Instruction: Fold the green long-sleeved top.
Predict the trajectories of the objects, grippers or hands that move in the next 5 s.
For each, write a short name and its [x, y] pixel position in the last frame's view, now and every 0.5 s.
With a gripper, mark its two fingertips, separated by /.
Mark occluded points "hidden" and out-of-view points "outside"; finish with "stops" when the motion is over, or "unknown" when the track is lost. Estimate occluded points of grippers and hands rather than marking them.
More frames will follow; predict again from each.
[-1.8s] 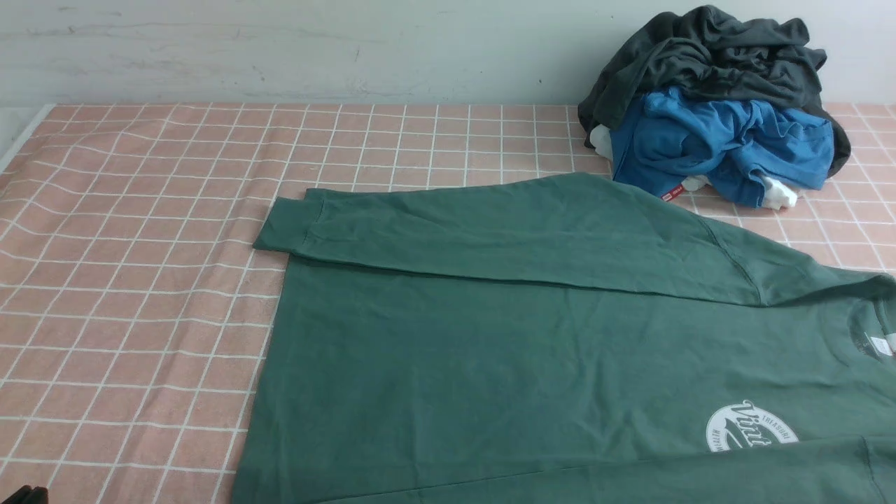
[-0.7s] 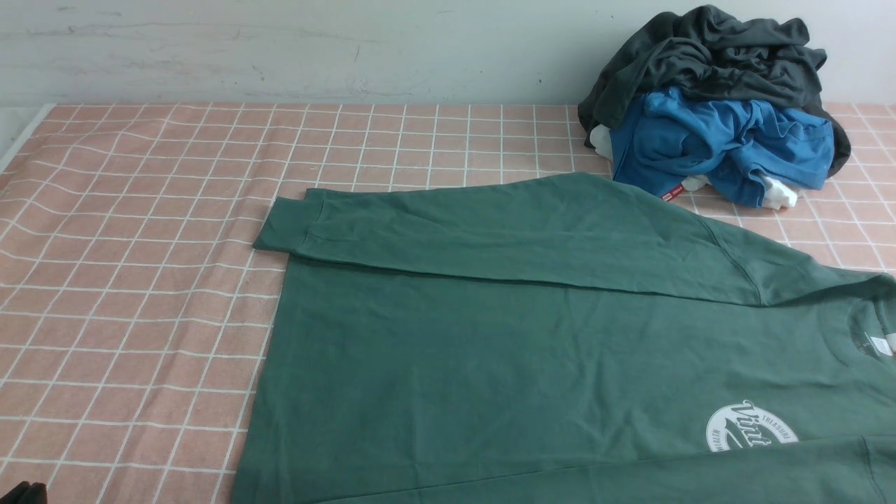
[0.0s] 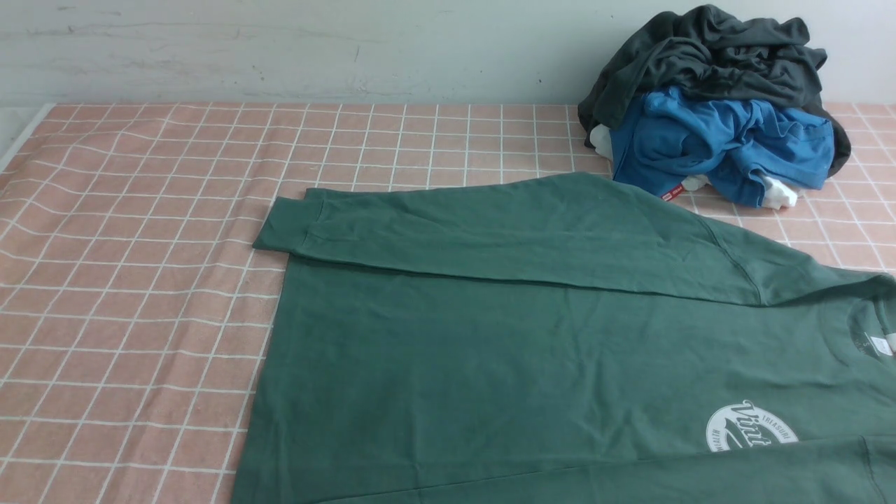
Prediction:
robot's left gripper: outside [108, 442]/[109, 442] outside [259, 486]/[260, 486] outside outside [240, 452]/[241, 452] [282, 250]/[283, 250] [268, 230]/[290, 231] [264, 234]/[284, 234] [262, 213]/[264, 213]
robot's right gripper: outside outside [758, 432]/[758, 431] [749, 428]/[750, 428] [747, 423]/[747, 423] [743, 422]/[743, 422] [743, 422]/[743, 422] [745, 423]/[746, 423] [745, 418]/[746, 418] stops

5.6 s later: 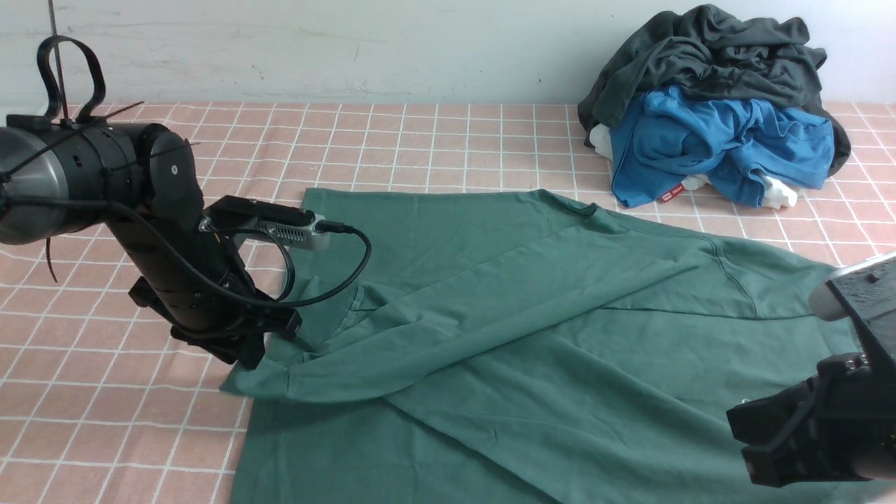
robot's left gripper: [238, 354]/[253, 358] [181, 217]/[220, 225] [142, 344]/[155, 348] [143, 338]/[157, 342] [143, 338]/[157, 342] [168, 342]/[181, 347] outside outside outside outside outside
robot's right gripper: [742, 422]/[743, 422] [772, 359]/[776, 358] [726, 275]/[763, 269] [768, 295]/[769, 295] [792, 288]/[806, 284] [660, 216]/[667, 214] [633, 134]/[633, 134] [693, 132]/[693, 132] [755, 206]/[755, 206] [742, 235]/[742, 235] [808, 495]/[807, 475]

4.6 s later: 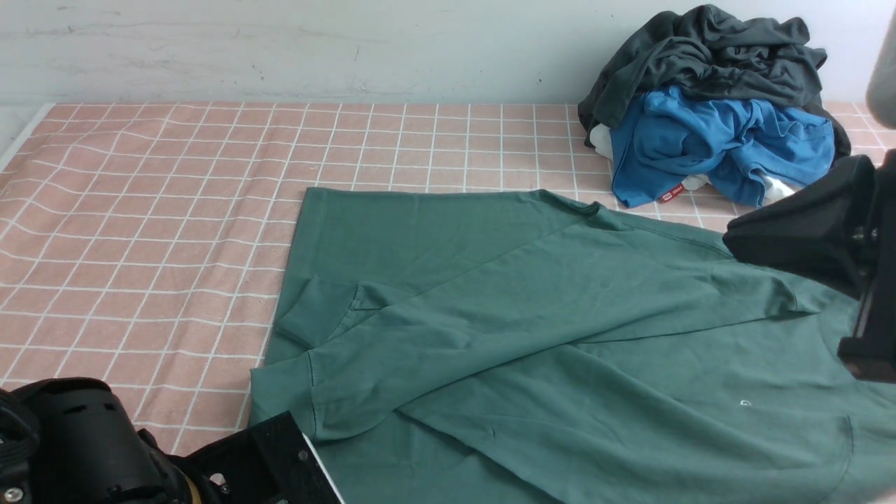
green long-sleeved top: [566, 365] [566, 365] [566, 365] [566, 365] [567, 361] [567, 361] [567, 361] [567, 361] [567, 361] [566, 352] [530, 316]
robot's left gripper: outside outside outside outside [198, 441]/[198, 441] [198, 443]/[198, 443] [199, 443]/[199, 443] [199, 442]/[200, 443] [199, 442]/[200, 443] [199, 442]/[199, 442] [232, 252]/[233, 253]
robot's right gripper: [737, 243]/[737, 242] outside/[831, 492] outside/[851, 489] [861, 495]/[861, 494] [885, 494]/[886, 485] outside/[875, 477] outside outside outside outside [894, 295]/[895, 295]

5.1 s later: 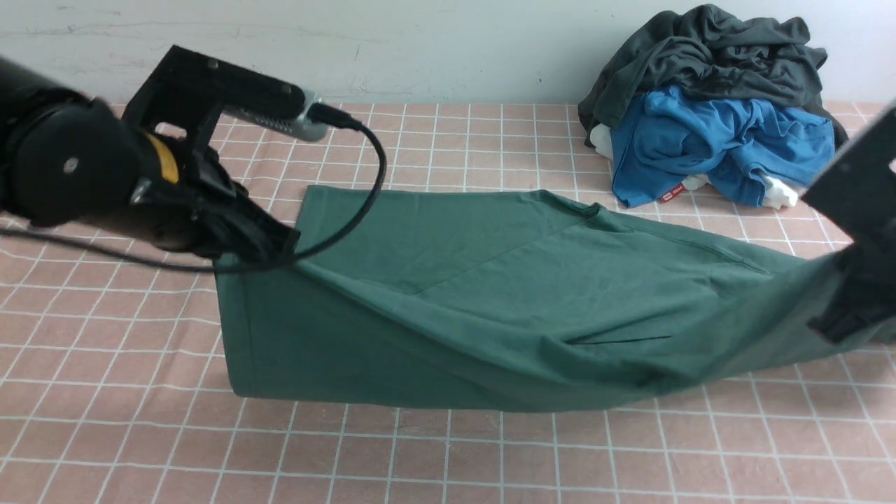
green long-sleeved top: [518, 305] [546, 294] [546, 297] [546, 293] [546, 290] [548, 283] [550, 275] [553, 266] [553, 266] [553, 266] [572, 268]
robot's left gripper: [235, 223]/[235, 223] [255, 174]/[255, 174] [285, 307]/[308, 316] [271, 348]/[290, 354] [268, 297]/[270, 298] [271, 164]/[273, 165] [282, 168]/[291, 171] [248, 69]/[276, 83] [239, 75]/[239, 75] [155, 333]/[155, 333] [147, 344]/[147, 344]
robot's right gripper: [858, 254]/[859, 253] [785, 197]/[785, 196] [780, 236]/[781, 236] [778, 237]/[778, 237] [793, 225]/[793, 225] [795, 191]/[796, 191] [754, 203]/[763, 198] [806, 157]/[825, 149] [820, 227]/[823, 228] [863, 271]/outside outside

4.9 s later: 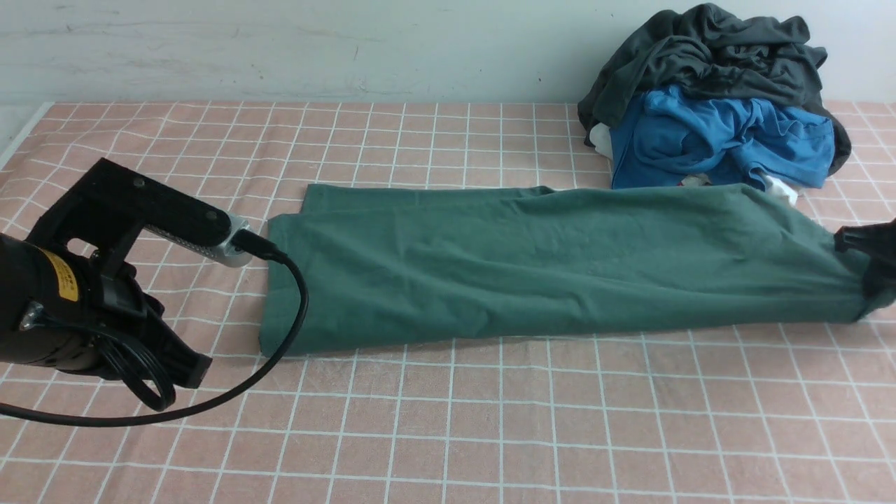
green long-sleeved top: [553, 266] [647, 277] [567, 276] stops
robot's left gripper: [151, 335]/[151, 335] [160, 363]/[160, 363] [179, 361]/[179, 361] [145, 342]/[145, 342] [126, 293]/[126, 293] [60, 271]/[60, 271] [39, 256]/[39, 256] [26, 267]/[26, 267] stops
robot's right gripper: [878, 290]/[893, 292] outside [474, 198]/[479, 196] [433, 194]/[467, 175] [405, 276]/[405, 276] [527, 247]/[527, 247] [490, 165]/[490, 165] [877, 253]/[877, 253] [844, 439]/[844, 439] [849, 492]/[849, 492] outside

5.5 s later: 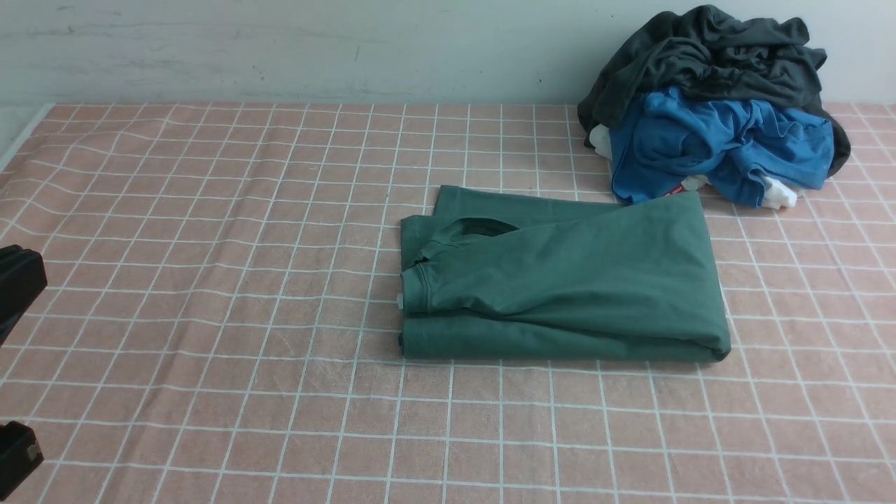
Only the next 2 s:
robot's left gripper: [27, 268]/[27, 268] outside outside stops

